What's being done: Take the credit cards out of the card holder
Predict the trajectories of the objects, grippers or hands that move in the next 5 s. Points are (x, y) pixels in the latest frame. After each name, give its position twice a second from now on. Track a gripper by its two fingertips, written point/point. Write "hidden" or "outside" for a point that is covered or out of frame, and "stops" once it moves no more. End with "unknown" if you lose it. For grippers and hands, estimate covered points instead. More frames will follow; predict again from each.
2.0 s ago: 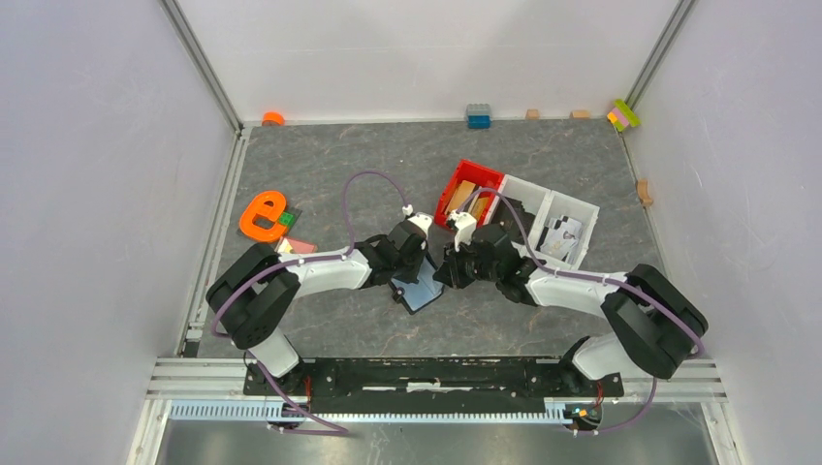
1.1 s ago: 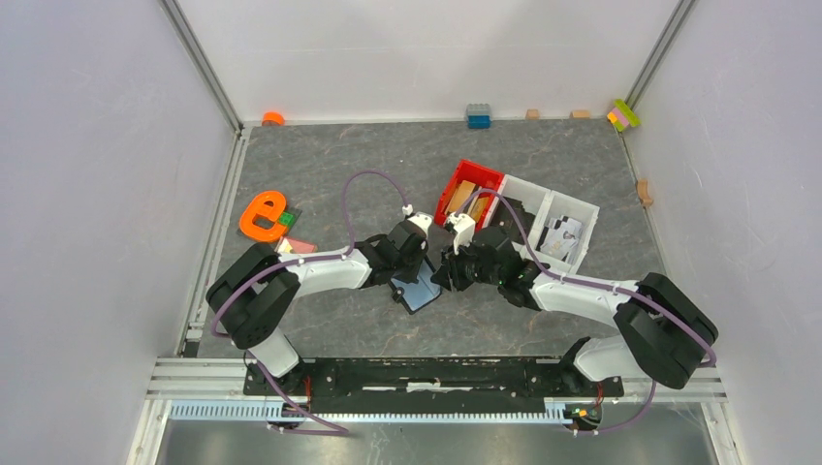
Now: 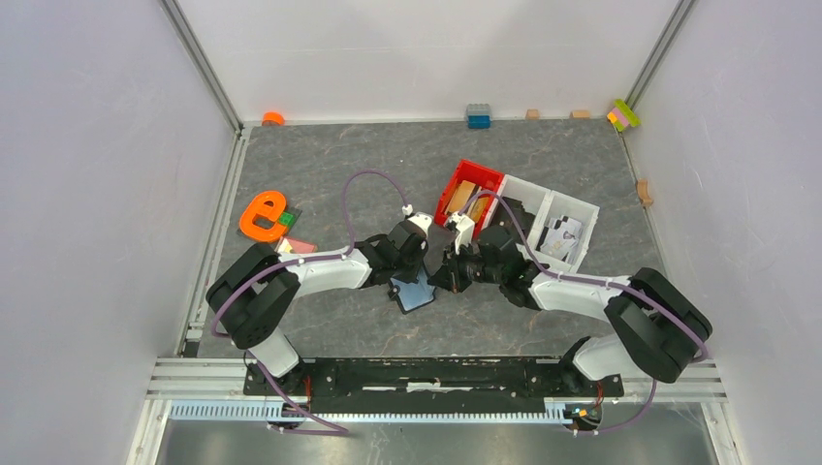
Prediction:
black card holder with blue sleeves: (412, 285) (412, 285) (412, 284) (413, 283) (415, 282) (417, 282) (420, 280) (435, 267) (440, 262) (439, 252) (436, 252)
first white card with dark stripe: hidden hidden hidden hidden hidden hidden hidden (426, 275) (430, 268) (426, 256) (422, 256)
robot's left gripper: (415, 272)/(415, 272) (415, 272)/(415, 272) (415, 272)/(415, 272) (415, 272)/(415, 272) (415, 272)/(415, 272) (415, 272)/(415, 272) (413, 272)/(413, 272) (397, 263)/(403, 265) (393, 267)/(416, 271) (407, 258)/(425, 267) (417, 260)/(424, 267)
robot's right gripper: (429, 280)/(429, 280) (428, 282)/(429, 281) (429, 282)/(434, 279) (429, 284)/(440, 276) (432, 280)/(439, 275) (432, 284)/(442, 277) (435, 281)/(435, 281) (454, 270)/(454, 270) (459, 268)/(460, 267) stops

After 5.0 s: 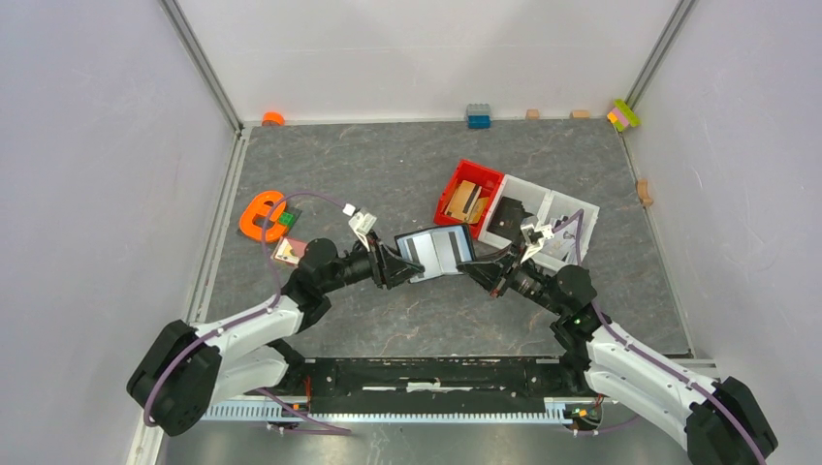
black card holder with blue sleeves: (435, 252) (435, 254) (434, 258) (434, 259) (434, 261) (432, 263) (436, 266) (442, 268) (446, 275) stops
first white card with dark stripe: (421, 256) (423, 258) (421, 262) (421, 264) (421, 266) (420, 268) (425, 271) (430, 272) (434, 280) stops
second white card with dark stripe: (447, 249) (446, 250) (444, 254) (444, 255) (444, 256) (443, 259) (448, 261) (456, 261) (460, 270) stops
robot's left gripper: (417, 260)/(423, 267) (412, 258)/(417, 265) (410, 256)/(416, 263) (412, 259)/(412, 259) (411, 261)/(411, 261) (410, 264)/(410, 264) (416, 268)/(416, 268) (422, 271)/(422, 271) (425, 278)/(425, 278) stops
robot's right gripper: (459, 262)/(459, 262) (458, 263)/(458, 263) (456, 266)/(456, 265) (456, 266)/(457, 266) (460, 263)/(461, 262) (467, 255)/(479, 249) (448, 273)/(450, 269) (443, 279)/(445, 276) (444, 277)/(444, 276) (444, 275)/(445, 275) (447, 271)/(447, 271)

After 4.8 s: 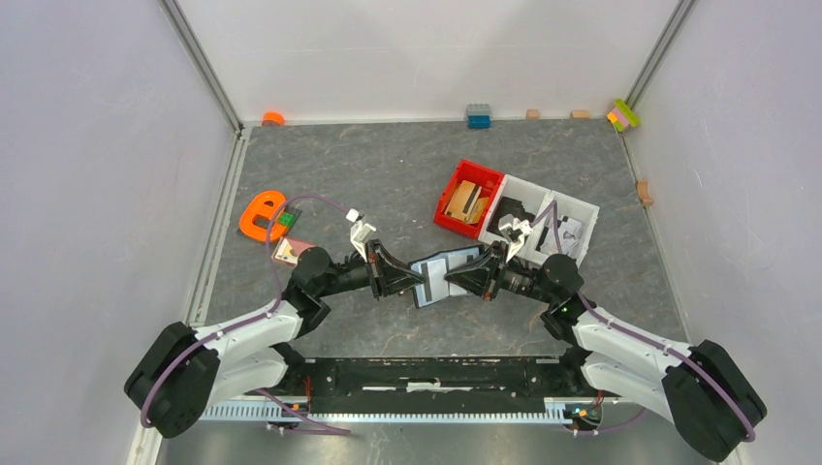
black card holder with blue sleeves: (446, 275) (447, 276) (446, 276) (442, 277) (437, 273) (431, 267) (421, 263) stops
first white card with dark stripe: (435, 280) (435, 281) (434, 281) (432, 283) (434, 277) (438, 270) (441, 265) (442, 266) (438, 271) (441, 282) (455, 272)
second white card with dark stripe: (461, 270) (461, 271) (460, 271) (457, 274) (455, 265) (449, 257) (436, 248) (434, 251) (434, 256) stops
robot's left gripper: (425, 277)/(425, 277) (426, 279)/(426, 279) (426, 279)/(426, 279) (424, 275)/(425, 278) (422, 274)/(422, 274) (418, 272)/(418, 272) (409, 263)/(409, 263) (411, 266)/(411, 266) (417, 270)/(417, 270) (420, 274)/(420, 274) (415, 267)/(415, 267)

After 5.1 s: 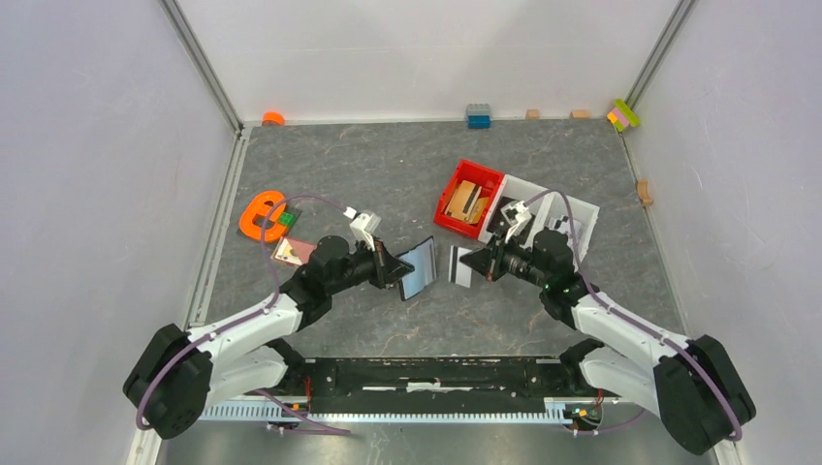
first white card with dark stripe: (460, 266) (521, 229) (555, 236) stops
second white card with dark stripe: (429, 261) (426, 261) (415, 252) (414, 253) (414, 254) (417, 254) (423, 250) (433, 253) (441, 259) stops
robot's left gripper: (412, 266)/(412, 266) (407, 266)/(407, 266) (396, 257)/(396, 257) (396, 258)/(396, 258) (396, 259)/(396, 259) (399, 260)/(399, 260) (403, 261)/(403, 261) (406, 265)/(406, 265) (412, 275)/(412, 275) (406, 267)/(406, 267) (381, 250)/(397, 256)
robot's right gripper: (462, 257)/(462, 257) (527, 215)/(527, 215) (566, 217)/(566, 217) (559, 222)/(559, 222) (558, 223)/(559, 224) (554, 210)/(582, 222) (486, 225)/(508, 219) (463, 250)/(475, 234) (454, 263)/(457, 246) (454, 259)/(454, 259) (454, 256)/(454, 256)

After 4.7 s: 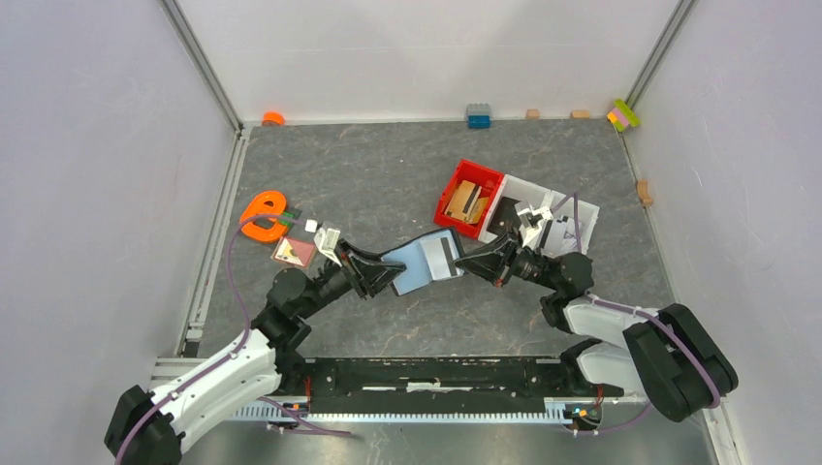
black card holder with blue sleeves: (423, 261) (430, 250) (434, 244) stops
second white card with dark stripe: (439, 258) (443, 249) (446, 244) (449, 240) stops
robot's left gripper: (398, 257)/(404, 263) (368, 246)/(382, 249) (399, 261)/(408, 265) (432, 220)/(441, 224) (445, 245)/(454, 253) (445, 243)/(454, 252) (447, 246)/(452, 250) (448, 249)/(448, 249) stops
robot's right gripper: (454, 259)/(454, 259) (457, 252)/(457, 252) (460, 250)/(460, 250) (462, 245)/(462, 245) (468, 241)/(468, 241) (471, 242)/(471, 242) (468, 243)/(468, 243) (466, 241)/(467, 240) (465, 240)/(466, 239) (461, 243)/(462, 242) (457, 247)/(458, 245)

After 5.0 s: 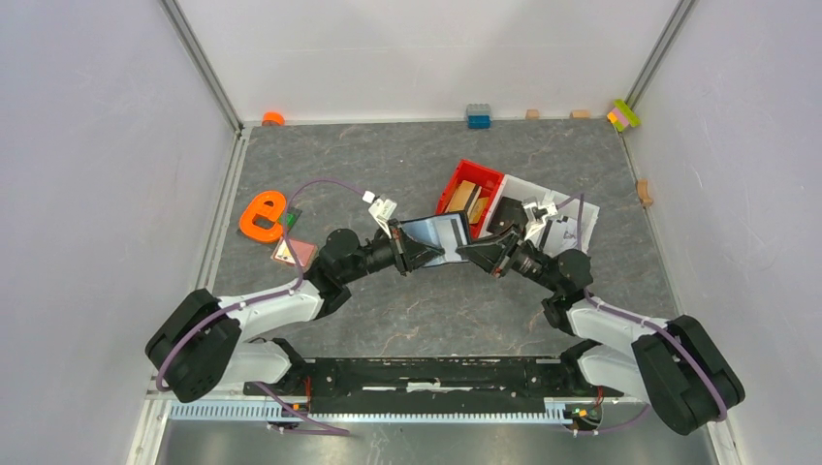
black card holder with blue sleeves: (435, 239) (435, 239) (434, 239) (440, 241) (442, 251) (447, 252) (451, 252) (453, 252) (465, 248) (474, 245) (479, 244)
second white card with dark stripe: (450, 238) (450, 238) (448, 238) (449, 241) (448, 249) (452, 251) (457, 251) (459, 249) (470, 246) (480, 244) (487, 241)
robot's left gripper: (444, 250)/(444, 250) (444, 250)/(444, 250) (443, 250)/(444, 251) (441, 248)/(441, 248) (435, 241)/(435, 241) (437, 240)/(442, 242) (427, 233)/(440, 242) (439, 242)/(444, 250) (446, 247)/(450, 253) (456, 250)/(460, 256) (465, 259)/(465, 259)
robot's right gripper: (456, 248)/(457, 246) (456, 246)/(456, 246) (455, 245)/(455, 245) (450, 248)/(451, 246) (451, 254)/(452, 253) (457, 255)/(457, 254) (461, 252)/(461, 252) (462, 254)/(462, 253) (477, 248)/(477, 247) (487, 245)/(488, 245) (493, 244)/(493, 244)

